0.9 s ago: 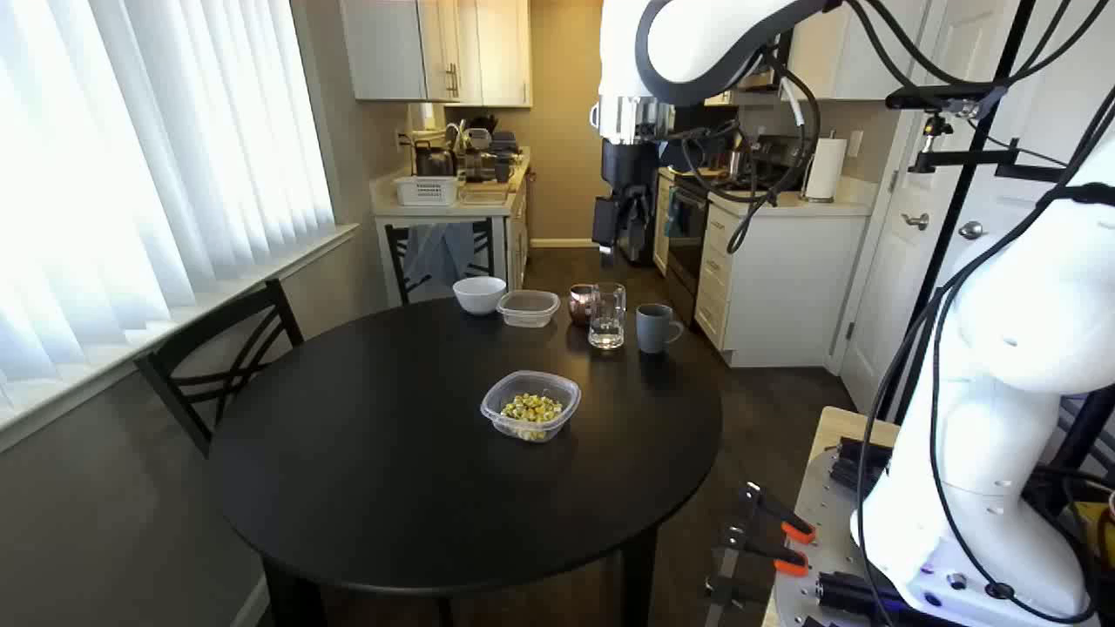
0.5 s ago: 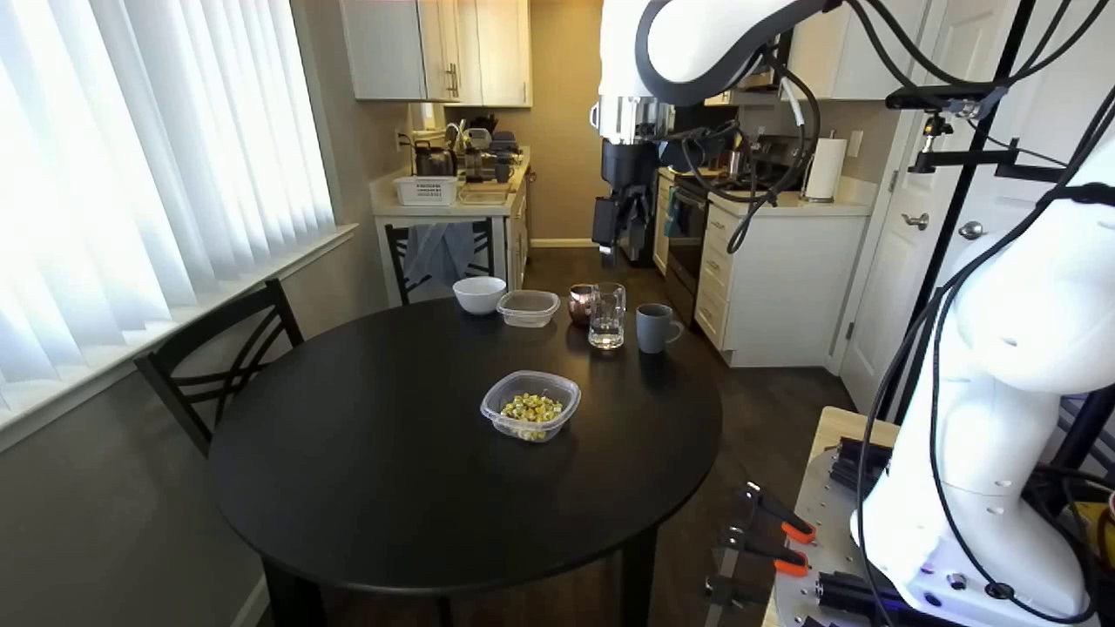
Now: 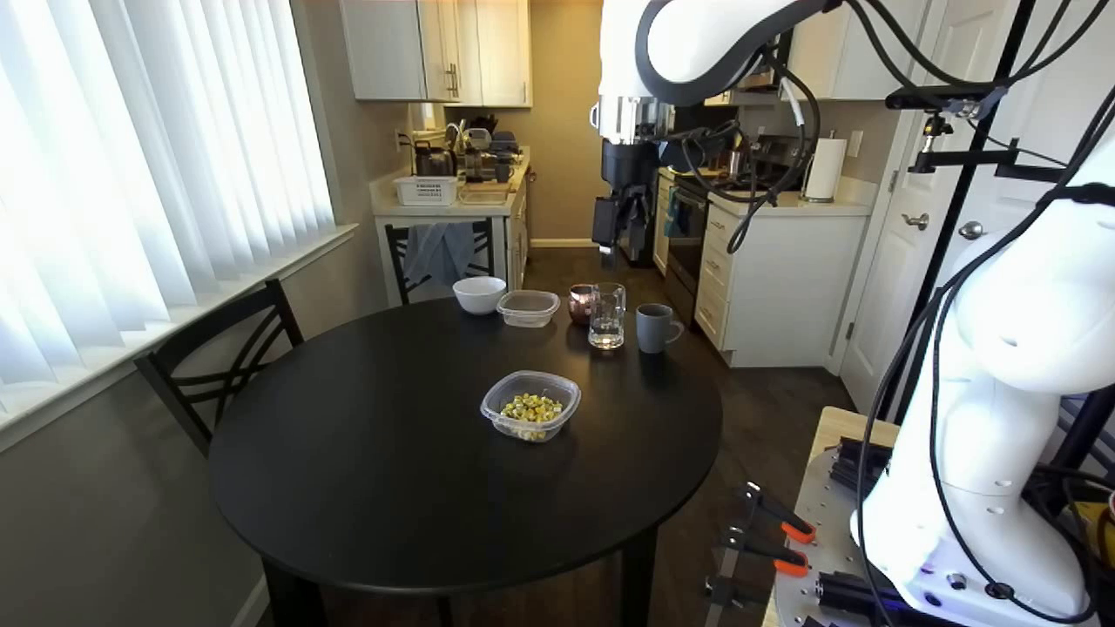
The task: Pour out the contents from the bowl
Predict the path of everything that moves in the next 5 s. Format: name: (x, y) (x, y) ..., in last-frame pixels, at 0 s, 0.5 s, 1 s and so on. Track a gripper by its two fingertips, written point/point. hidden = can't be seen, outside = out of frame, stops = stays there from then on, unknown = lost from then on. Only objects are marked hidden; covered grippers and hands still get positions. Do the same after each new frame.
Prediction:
clear plastic bowl with yellow pieces: (530, 406) (530, 406) (530, 406) (530, 406) (530, 406) (530, 406) (530, 406) (530, 406) (531, 404) (533, 402) (537, 379)
small yellow pieces: (531, 413) (531, 413) (531, 413) (531, 413) (531, 413) (531, 413) (531, 413) (531, 413) (532, 411) (533, 409) (537, 388)
gripper: (636, 248)/(610, 268) (586, 216)/(553, 235) (553, 234)/(511, 246) (541, 270)/(511, 292) (552, 286)/(530, 314) (531, 291)/(506, 320) (545, 346)/(518, 374) (563, 358)/(534, 383) (564, 370)/(538, 392) (560, 378)/(548, 389) (557, 366)/(552, 369)

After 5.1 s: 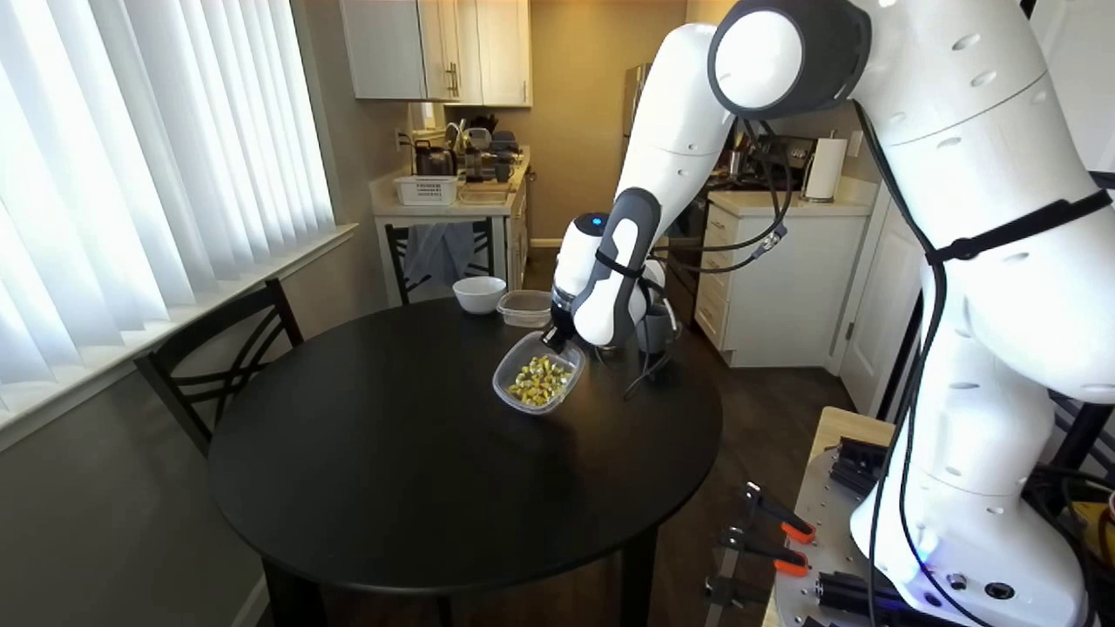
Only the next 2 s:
clear plastic bowl with yellow pieces: (538, 373) (537, 336) (517, 336) hidden hidden
small yellow pieces: (538, 381) (535, 349) (517, 354) hidden (568, 392)
gripper: (558, 351)/(557, 353) (558, 306)/(557, 307) (541, 296)/(540, 298) (555, 286)/(554, 288) (577, 287)/(576, 289)

